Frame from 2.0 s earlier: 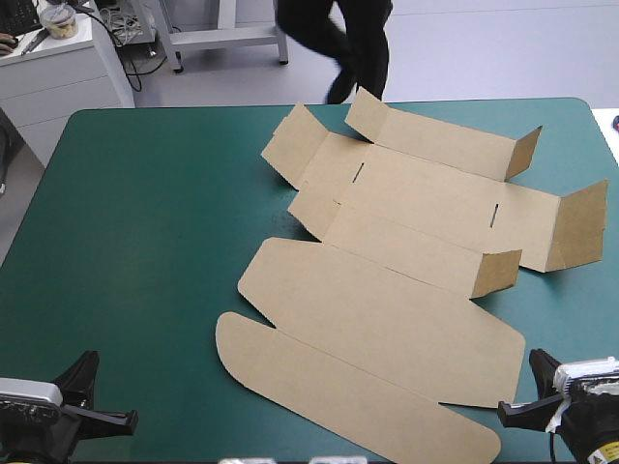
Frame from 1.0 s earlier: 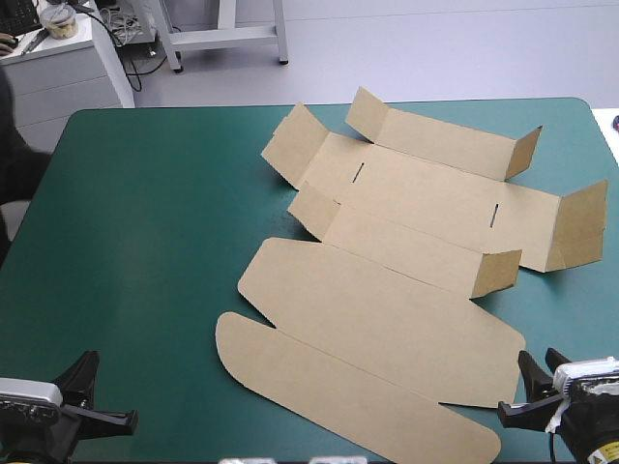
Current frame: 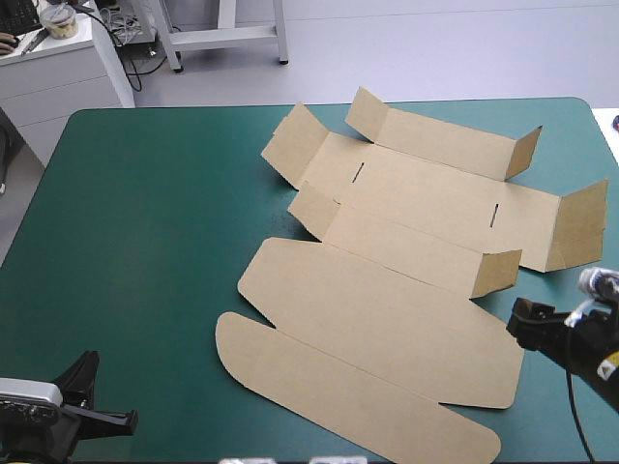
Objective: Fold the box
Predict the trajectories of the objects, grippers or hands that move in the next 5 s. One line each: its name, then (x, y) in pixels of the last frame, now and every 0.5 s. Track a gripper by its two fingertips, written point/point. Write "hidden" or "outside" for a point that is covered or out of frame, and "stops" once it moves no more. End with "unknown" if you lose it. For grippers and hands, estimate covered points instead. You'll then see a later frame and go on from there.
brown cardboard box: (402, 273) (402, 273) (402, 273) (402, 273) (391, 274) (341, 278) (313, 294) (318, 307) stops
right gripper: (517, 304)/(565, 315) (502, 275)/(544, 281) (496, 269)/(526, 274) (493, 268)/(509, 271) (475, 260)/(481, 262) (412, 228)/(417, 231) (358, 212)/(363, 216) (329, 210)/(330, 216) (331, 208)/(332, 215) (333, 186)/(326, 209) (389, 166)/(368, 196)

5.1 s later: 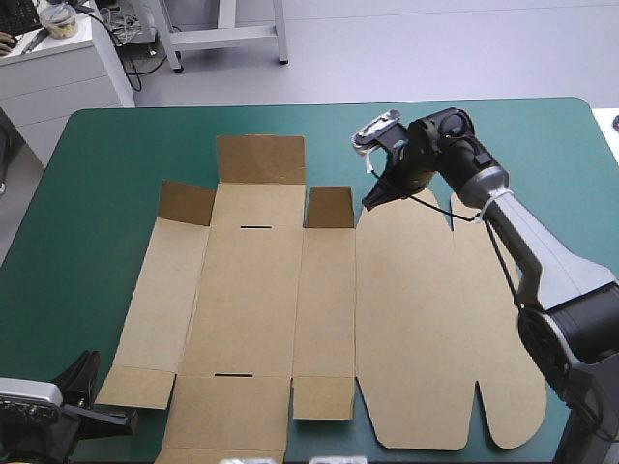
brown cardboard box: (322, 308) (322, 308) (322, 308) (322, 308) (323, 308) (329, 307) (346, 302) (362, 297) (368, 295) (351, 298) (334, 301)
left gripper: (87, 352)/(97, 353) (69, 350)/(115, 354) (70, 337)/(121, 339) (106, 339)/(138, 332) (126, 332)/(147, 338) (149, 331)/(162, 339) (168, 331)/(179, 339) (187, 332)/(196, 339) (199, 320)/(206, 326) (195, 282)/(202, 286) (191, 243)/(197, 247)
right gripper: (398, 163)/(375, 194) (463, 198)/(437, 219) (521, 266)/(486, 276) (549, 323)/(518, 329) (534, 355)/(522, 357) (532, 362)/(525, 364) (531, 360)/(524, 362) stops

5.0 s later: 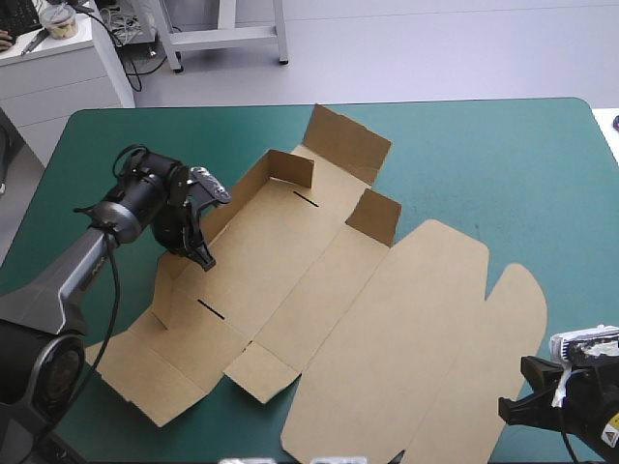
brown cardboard box: (333, 302) (336, 301) (339, 300) (342, 299) (359, 313) (367, 320) stops
left gripper: (191, 241)/(196, 245) (210, 222)/(216, 226) (230, 204)/(235, 208) (249, 187)/(254, 191) (271, 199)/(273, 205) (289, 230)/(291, 236) stops
right gripper: (529, 357)/(522, 359) (529, 357)/(522, 359) (529, 357)/(522, 359) (529, 357)/(522, 359) (529, 357)/(522, 359) (529, 357)/(522, 359) (523, 301)/(516, 303) (516, 236)/(509, 239) (509, 176)/(502, 179) (499, 163)/(493, 166) (494, 160)/(488, 163)

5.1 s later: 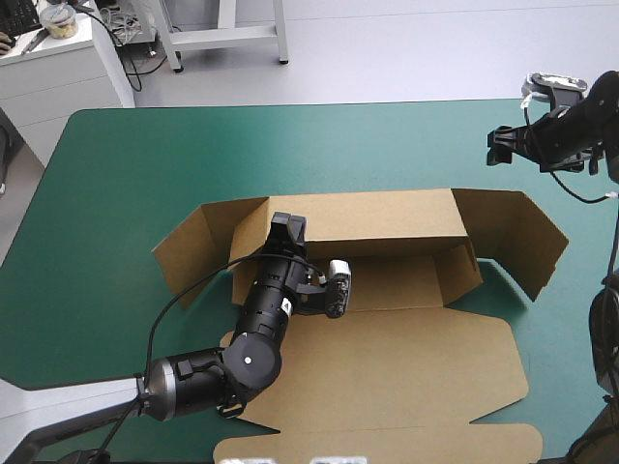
brown cardboard box: (367, 320) (367, 320) (364, 321) (361, 322) (359, 323) (358, 323) (357, 322) (356, 322) (354, 322) (353, 325) (363, 314)
left gripper: (287, 232)/(289, 238) (287, 232)/(289, 238) (287, 232)/(289, 238) (287, 232)/(289, 238) (287, 232)/(289, 238) (287, 232)/(289, 238) (287, 232)/(289, 238) (286, 231)/(288, 237) (282, 230)/(284, 238) (279, 223)/(285, 264) (285, 240)/(291, 286)
right gripper: (493, 160)/(487, 163) (491, 197)/(486, 200) (485, 221)/(481, 225) (479, 245)/(476, 251) (466, 266)/(463, 274) (434, 273)/(432, 280) (418, 274)/(415, 279) (429, 266)/(420, 269) (457, 246)/(443, 251) (448, 247)/(440, 251) (451, 236)/(445, 240)

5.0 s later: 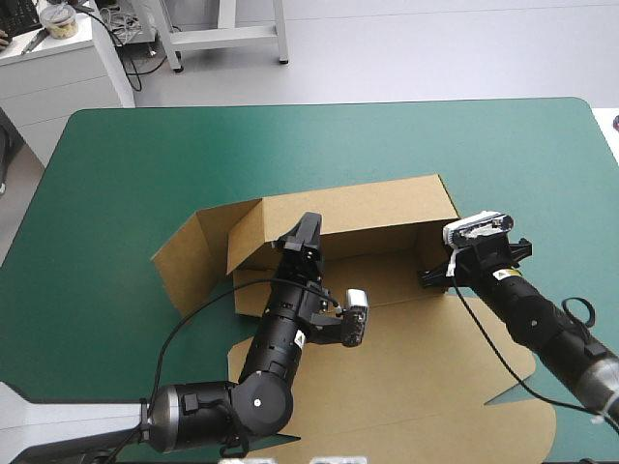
brown cardboard box: (363, 315) (361, 297) (360, 279) (358, 276) (355, 280) (349, 290) (346, 294) (364, 300) (361, 309) stops
left gripper: (284, 238)/(290, 284) (290, 262)/(296, 304) (296, 286)/(301, 324) (281, 252)/(284, 269) (208, 189)/(206, 195) (125, 191)/(128, 200) (104, 213)/(110, 219) (101, 216)/(108, 222) stops
right gripper: (452, 238)/(445, 242) (448, 217)/(441, 221) (444, 196)/(437, 200) (442, 192)/(435, 195) (439, 195)/(432, 198) (434, 199)/(428, 202) (437, 194)/(431, 197) (449, 194)/(443, 196) (449, 206)/(442, 208) (446, 207)/(439, 209) (445, 201)/(435, 203)

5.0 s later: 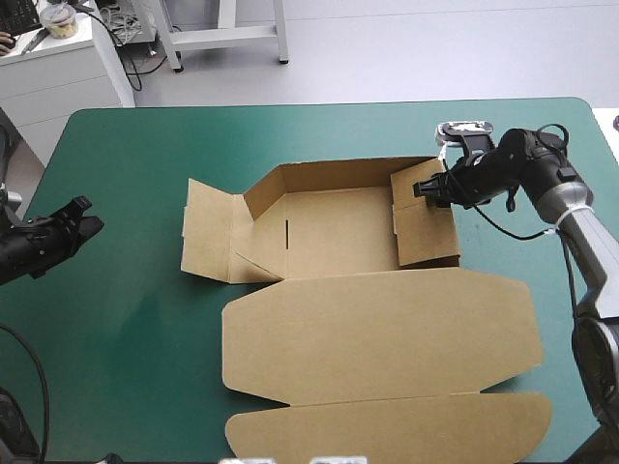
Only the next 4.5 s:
brown cardboard box: (366, 310) (365, 310) (365, 309) (365, 308) (365, 308) (367, 308) (365, 286) (355, 265) (341, 265) (336, 266)
left gripper: (97, 218)/(103, 223) (97, 218)/(104, 224) (97, 218)/(104, 224) (98, 218)/(104, 224) (98, 218)/(104, 224) (100, 221)/(106, 227) (100, 220)/(106, 226) (107, 221)/(113, 227) (124, 227)/(130, 233) (157, 224)/(163, 230)
right gripper: (444, 201)/(435, 203) (452, 196)/(433, 200) (461, 191)/(431, 196) (469, 187)/(428, 194) (460, 215)/(415, 220) (453, 222)/(431, 226) (466, 198)/(458, 201) (480, 172)/(472, 175) (472, 171)/(464, 174) (454, 179)/(446, 182)

